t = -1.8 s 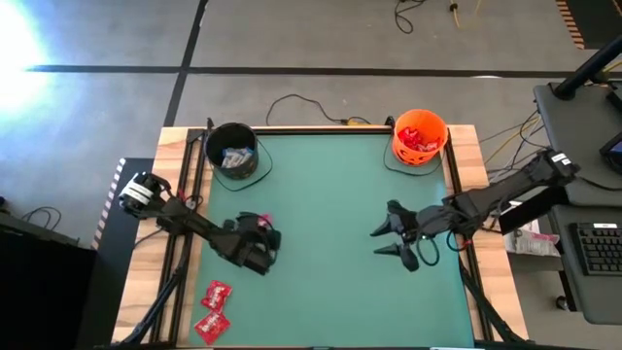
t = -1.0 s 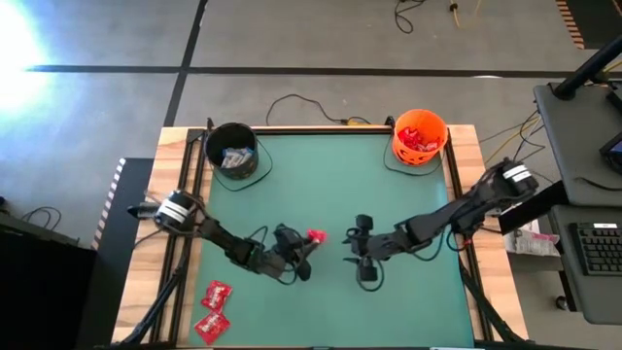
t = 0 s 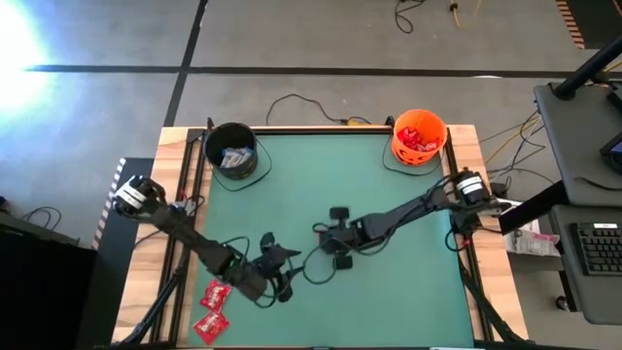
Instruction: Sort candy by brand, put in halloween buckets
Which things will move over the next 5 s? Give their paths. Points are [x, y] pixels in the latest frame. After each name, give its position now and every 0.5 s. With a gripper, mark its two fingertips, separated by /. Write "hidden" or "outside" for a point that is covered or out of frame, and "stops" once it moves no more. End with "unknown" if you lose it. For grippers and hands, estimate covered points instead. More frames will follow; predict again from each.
red candy packet: [320, 231] hidden hidden hidden [411, 135] stops
red candy packet: [212, 327] [212, 327] [212, 327] [210, 327] [208, 329] hidden hidden [278, 281] [291, 278] [305, 273] [321, 267]
red candy packet: [216, 295] [214, 297] [214, 297] hidden [218, 293] [219, 289] [231, 273] [239, 278] [275, 280] [299, 283] [314, 288]
robot's left gripper: [302, 252]/[307, 264] [297, 264]/[301, 276] [297, 270]/[301, 282] [279, 302]/[280, 317] [218, 319]/[227, 335] [206, 316]/[215, 335] [261, 281]/[264, 294] [250, 263]/[254, 279] [232, 260]/[238, 273] [302, 268]/[305, 284] [296, 277]/[300, 292]
robot's right gripper: [325, 239]/[325, 237] [399, 136]/[399, 135] [415, 131]/[420, 125] [401, 128]/[411, 118] [368, 180]/[376, 168] [348, 196]/[354, 183] [347, 205]/[353, 193] [349, 218]/[354, 205] [350, 224]/[355, 211] [338, 259]/[337, 245] [344, 276]/[342, 263]

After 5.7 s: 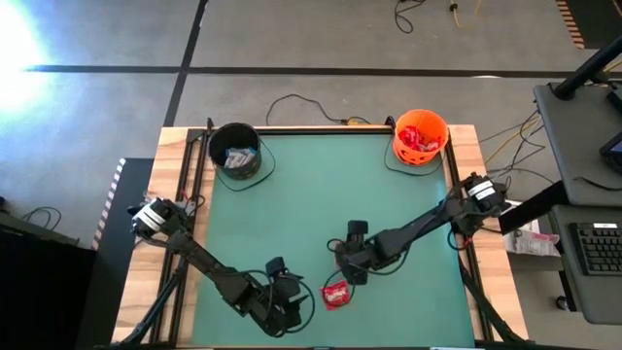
red candy packet: [343, 259] hidden hidden hidden [343, 249] [354, 225] [367, 196] [380, 166] [389, 152] [398, 138] [405, 129]
robot's left gripper: [304, 279]/[309, 294] [305, 277]/[310, 293] [309, 279]/[314, 294] [308, 280]/[314, 295] [309, 280]/[314, 295] [309, 280]/[315, 295] [310, 279]/[315, 294] [310, 278]/[316, 293] [315, 278]/[321, 293] [315, 284]/[321, 299] [318, 271]/[325, 286]
robot's right gripper: [344, 258]/[344, 245] [346, 259]/[347, 249] [350, 252]/[351, 249] [352, 243]/[352, 243] [348, 260]/[347, 251] [347, 254]/[344, 238] [348, 241]/[348, 239] [382, 175]/[382, 172] [425, 121]/[427, 119] [418, 130]/[428, 123] [378, 194]/[381, 183]

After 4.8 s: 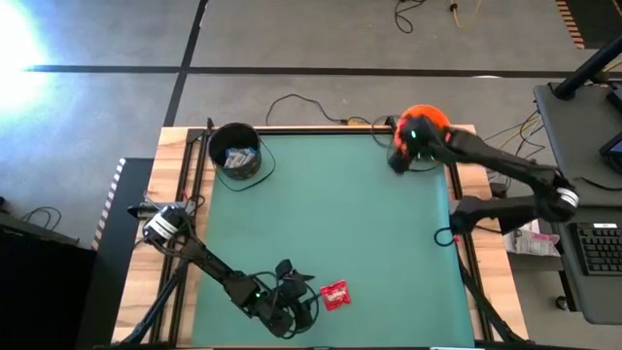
red candy packet: [335, 295] [341, 287] [345, 277] [346, 262] [346, 248] [366, 217] [390, 181] [415, 146] [420, 142] [412, 144] hidden
robot's left gripper: [316, 279]/[322, 294] [324, 284]/[328, 299] [340, 258]/[346, 272] [339, 257]/[345, 273] [317, 267]/[324, 283] [302, 260]/[310, 275] [305, 271]/[311, 287] [301, 282]/[306, 299] [304, 274]/[310, 291] [299, 261]/[304, 278] [259, 229]/[266, 245]
robot's right gripper: [398, 148]/[408, 139] [373, 255]/[371, 241] [361, 283]/[358, 268] [345, 260]/[349, 246] [349, 250]/[351, 246] [361, 206]/[362, 203] [421, 129]/[423, 127] [414, 124]/[423, 118] [407, 142]/[419, 134] [411, 139]/[423, 131] [392, 145]/[400, 137]

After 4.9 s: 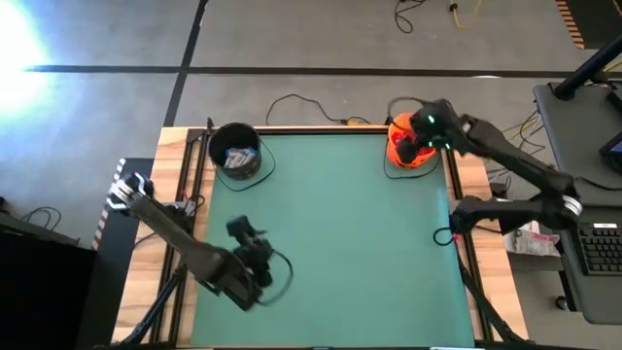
robot's left gripper: [271, 234]/[277, 250] [250, 220]/[258, 233] [266, 227]/[270, 240] [259, 214]/[263, 229] [271, 200]/[275, 217] [260, 191]/[261, 194] [242, 191]/[242, 192] [244, 197]/[244, 198] stops
robot's right gripper: [403, 140]/[413, 132] [369, 206]/[368, 195] [328, 236]/[328, 229] [325, 216]/[325, 212] [342, 210]/[342, 207] [383, 203]/[383, 200] [395, 209]/[394, 206] [389, 212]/[389, 209] stops

